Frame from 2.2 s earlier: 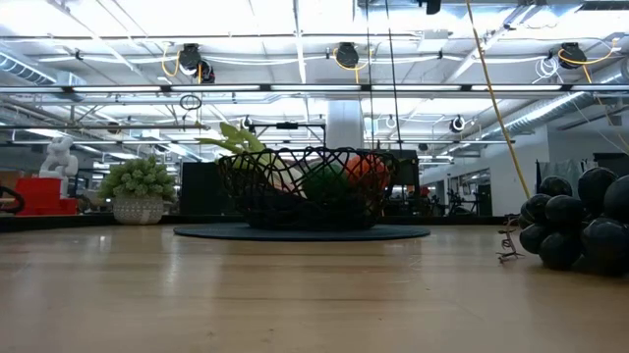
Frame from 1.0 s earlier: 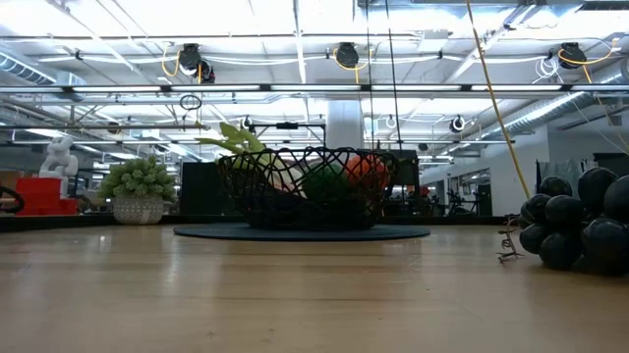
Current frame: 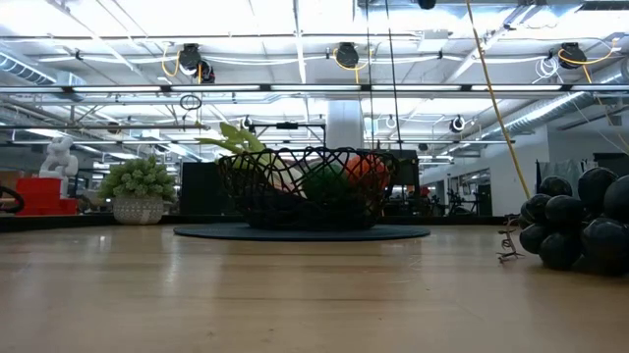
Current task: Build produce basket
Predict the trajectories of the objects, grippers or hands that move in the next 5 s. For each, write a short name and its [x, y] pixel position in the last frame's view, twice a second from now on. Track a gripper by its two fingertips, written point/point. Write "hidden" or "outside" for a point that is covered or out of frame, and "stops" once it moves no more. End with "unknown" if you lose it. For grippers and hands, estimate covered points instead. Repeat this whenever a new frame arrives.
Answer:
orange fruit: hidden hidden hidden hidden [268, 41] [263, 82] [255, 133] [250, 175] stops
robot's left gripper: outside outside outside outside [271, 11]/outside [268, 128]/[282, 121] [256, 155]/[273, 151] [254, 141]/[276, 133] [252, 89]/[267, 75] [245, 69]/[254, 54] [255, 44]/[262, 27]
robot's right gripper: outside outside outside outside/[376, 7] outside/[378, 10] outside/[384, 26] outside/[379, 34] [384, 24]/[401, 67] [422, 43]/[463, 86] [441, 33]/[491, 82] [472, 68]/[528, 114]

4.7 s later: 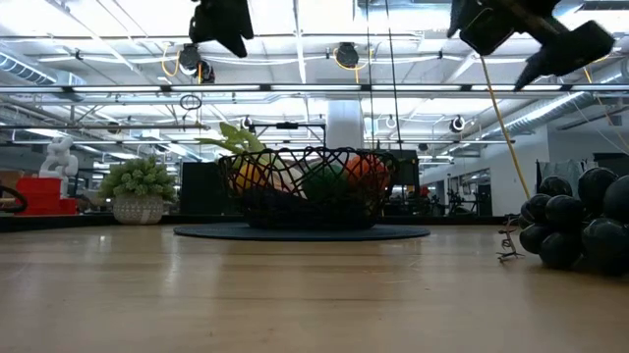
bunch of dark grapes: [589, 222] [589, 222] [589, 222] [589, 222] [589, 222] [589, 222] [589, 222] [580, 220] [520, 179] [508, 26] hidden
robot's left gripper: [244, 58]/[250, 42] [263, 40]/[271, 22] [262, 44]/[274, 26] [262, 45]/[276, 27] [287, 27]/[302, 5] [304, 11]/outside [304, 11]/outside [304, 12]/outside [303, 15]/outside stops
robot's right gripper: [452, 42]/[513, 88] [471, 73]/[494, 125] [507, 141]/[506, 179] [506, 190]/[505, 220] [514, 192]/[510, 221] [520, 210]/[516, 232] [524, 230]/[523, 235] [506, 173]/[506, 173] [478, 65]/[478, 66] outside outside

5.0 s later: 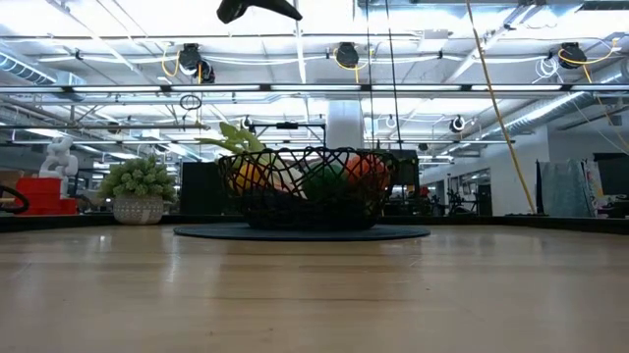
robot's left gripper: [301, 18]/outside outside outside outside outside outside outside outside outside outside [274, 2]/outside

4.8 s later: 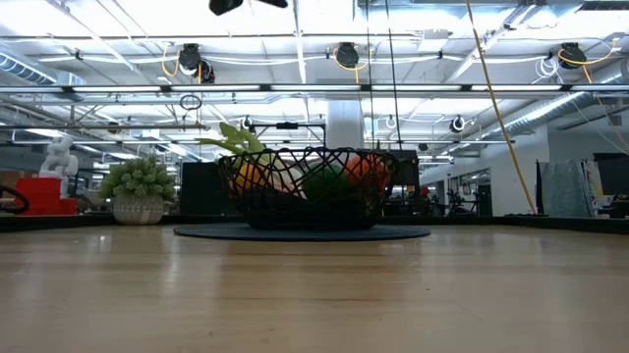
bunch of dark grapes: hidden hidden hidden [299, 126] [274, 138] [304, 169] [304, 182] stops
robot's left gripper: [287, 8]/outside outside outside outside outside outside outside [249, 2]/outside [246, 11]/outside outside outside
robot's right gripper: outside outside [318, 15]/[318, 15] [297, 73]/[297, 73] [289, 81]/[289, 81] [306, 117]/[306, 117] [315, 125]/[319, 128] [337, 44]/[347, 61] outside outside outside

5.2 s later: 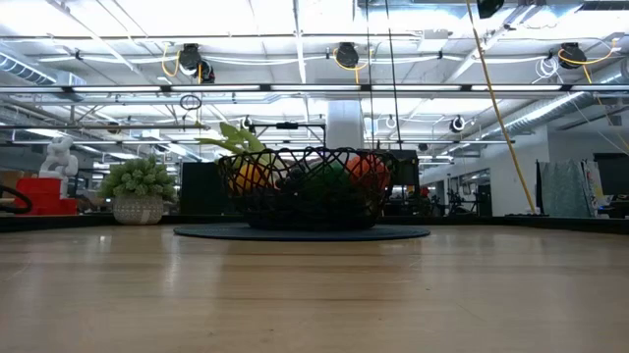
robot's left gripper: outside [212, 47]/[211, 46] [208, 80]/[208, 79] [203, 66]/[203, 65] [206, 59]/[206, 58] [206, 58]/[205, 58] [187, 72]/[186, 72] [178, 81]/[178, 81] [167, 80]/[167, 80] [158, 108]/[158, 108] [157, 108]/[157, 108]
robot's right gripper: outside [454, 41]/[454, 41] [456, 70]/[456, 70] [477, 65]/[477, 65] [493, 60]/[493, 60] [497, 85]/[497, 85] [489, 95]/[489, 95] stops

